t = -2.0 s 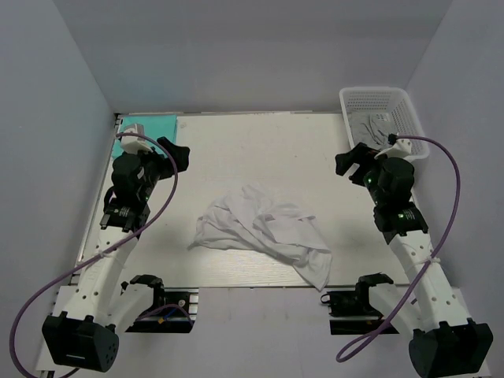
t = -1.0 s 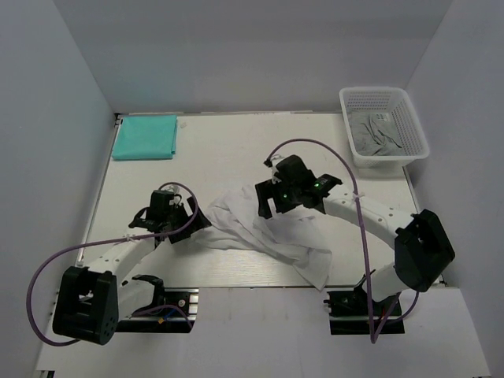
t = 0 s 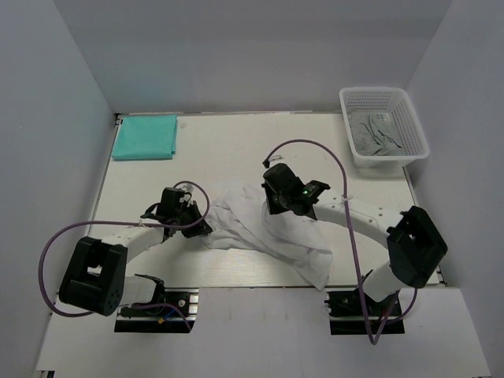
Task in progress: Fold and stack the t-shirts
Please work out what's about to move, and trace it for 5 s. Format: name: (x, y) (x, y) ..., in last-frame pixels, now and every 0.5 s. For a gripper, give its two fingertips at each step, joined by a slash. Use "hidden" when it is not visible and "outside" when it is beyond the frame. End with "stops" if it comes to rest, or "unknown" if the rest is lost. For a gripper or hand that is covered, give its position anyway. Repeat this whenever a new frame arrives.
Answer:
white t-shirt: (268, 231) (268, 222) (257, 166) (266, 174) (246, 204) (249, 206) (249, 203) (251, 199) (255, 192) (255, 186) (255, 185)
robot's left gripper: (211, 230)/(211, 230) (205, 189)/(205, 189) (164, 137)/(164, 137) (113, 147)/(113, 147) (166, 155)/(166, 155) (171, 173)/(192, 163) (161, 191)/(183, 177) (180, 231)/(199, 217) (187, 206)/(207, 194) (168, 224)/(188, 208) (155, 230)/(174, 213)
robot's right gripper: (270, 205)/(270, 205) (293, 179)/(293, 179) (341, 142)/(341, 142) (407, 134)/(407, 134) (341, 137)/(341, 137) (306, 145)/(329, 148) (305, 167)/(329, 170) (288, 219)/(309, 222) (292, 182)/(313, 188) (304, 185)/(326, 192) (308, 192)/(331, 199)

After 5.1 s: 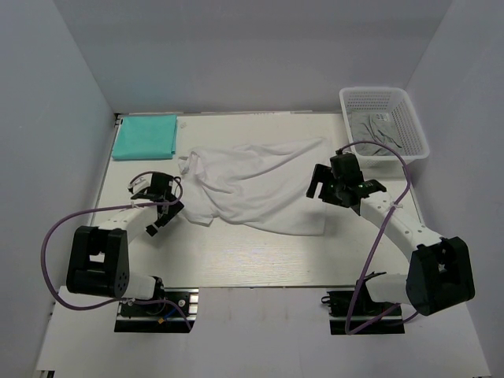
white t-shirt: (255, 185) (255, 185) (256, 185) (257, 185) (256, 181) (256, 176) (255, 172) (249, 167) (254, 207) (251, 223) (250, 225)
robot's left gripper: (156, 229)/(174, 212) (165, 217)/(177, 208) (172, 211)/(172, 211) (174, 214)/(174, 214) (175, 215)/(175, 215) (175, 215)/(175, 215) (160, 168)/(160, 168) (121, 123)/(121, 123) (154, 152)/(154, 152) (173, 198)/(173, 198) (173, 198)/(173, 198)
robot's right gripper: (308, 193)/(331, 199) (310, 194)/(334, 200) (314, 202)/(337, 209) (313, 228)/(331, 233) (310, 223)/(323, 227) (317, 221)/(317, 221) (328, 167)/(328, 167) (363, 131)/(363, 131) (331, 151)/(331, 151) (305, 190)/(308, 190) (302, 192)/(315, 193)

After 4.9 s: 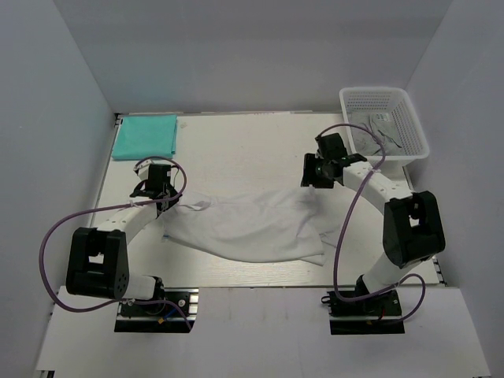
white t-shirt: (250, 225) (250, 225) (250, 225) (250, 225) (250, 224) (251, 198) (252, 168) (239, 181) (238, 222) (245, 231) (246, 230)
robot's left gripper: (173, 199)/(173, 199) (172, 198)/(172, 198) (172, 197)/(172, 197) (171, 195)/(171, 195) (171, 196)/(171, 196) (151, 156)/(151, 156) (101, 117)/(101, 117) (31, 114)/(31, 114) (124, 94)/(124, 94) (170, 151)/(188, 144) (172, 162)/(194, 155)
robot's right gripper: (302, 185)/(315, 186) (302, 201)/(315, 202) (307, 206)/(310, 207) (308, 203)/(311, 204) (310, 203)/(310, 203) (322, 157)/(322, 157) (375, 119)/(375, 119) (424, 134)/(424, 134) (354, 135)/(354, 135) (312, 159)/(326, 159) (307, 168)/(330, 169)

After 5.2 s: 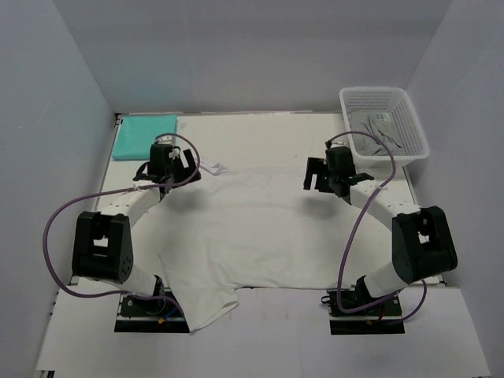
white t-shirt: (246, 230) (247, 218) (246, 192) (246, 191) (246, 191) (246, 191) (246, 191) (246, 191) (246, 191) (246, 192) (250, 196)
robot's left gripper: (176, 180)/(198, 173) (181, 182)/(202, 175) (189, 147)/(209, 142) (178, 161)/(201, 154) (186, 220)/(207, 208) (191, 270)/(211, 256) (200, 260)/(204, 258) (200, 257)/(200, 257) stops
robot's right gripper: (305, 183)/(328, 185) (304, 182)/(325, 186) (302, 151)/(322, 156) (312, 160)/(334, 164) (323, 181)/(345, 191) (326, 181)/(347, 192) (325, 186)/(346, 197) (332, 217)/(353, 229) (328, 228)/(341, 235) (334, 227)/(334, 227) (337, 240)/(337, 240)

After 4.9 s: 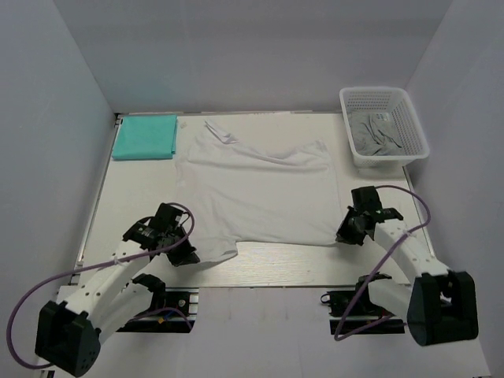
white t-shirt: (249, 196) (252, 195) (255, 183) (253, 177) (252, 175) (252, 175) (252, 176) (249, 206) (246, 213) stops
robot's left gripper: (198, 260)/(198, 260) (205, 236)/(205, 236) (208, 188)/(208, 188) (205, 167)/(205, 167) (199, 166)/(200, 166) (193, 159)/(214, 150) (199, 194)/(220, 186) (188, 233)/(208, 221) (175, 195)/(196, 181) (177, 167)/(198, 156) (185, 168)/(199, 161)
robot's right gripper: (338, 239)/(338, 239) (333, 234)/(333, 234) (329, 195)/(329, 195) (330, 177)/(330, 177) (330, 171)/(333, 173) (318, 166)/(339, 176) (307, 188)/(327, 197) (312, 216)/(334, 225) (315, 194)/(338, 200) (309, 170)/(331, 176) (308, 166)/(330, 173)

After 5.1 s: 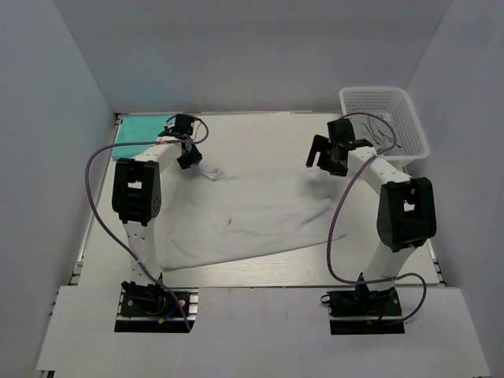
white t-shirt: (246, 213) (246, 213) (246, 213) (246, 215) (248, 218) (252, 225) (255, 229) (252, 231) stops
robot's left gripper: (189, 166)/(196, 163) (192, 161)/(192, 161) (192, 161)/(192, 161) (190, 167)/(190, 167) (190, 186)/(190, 186) (186, 217)/(186, 217) (192, 255)/(192, 255) (179, 247)/(199, 229) (189, 235)/(207, 219) stops
robot's right gripper: (309, 166)/(331, 172) (310, 164)/(331, 170) (310, 165)/(328, 170) (318, 167)/(318, 167) (318, 165)/(318, 165) (322, 171)/(322, 171) (323, 180)/(323, 180) (334, 187)/(357, 197) (286, 174)/(307, 174) (281, 201)/(303, 193) (312, 201)/(335, 197)

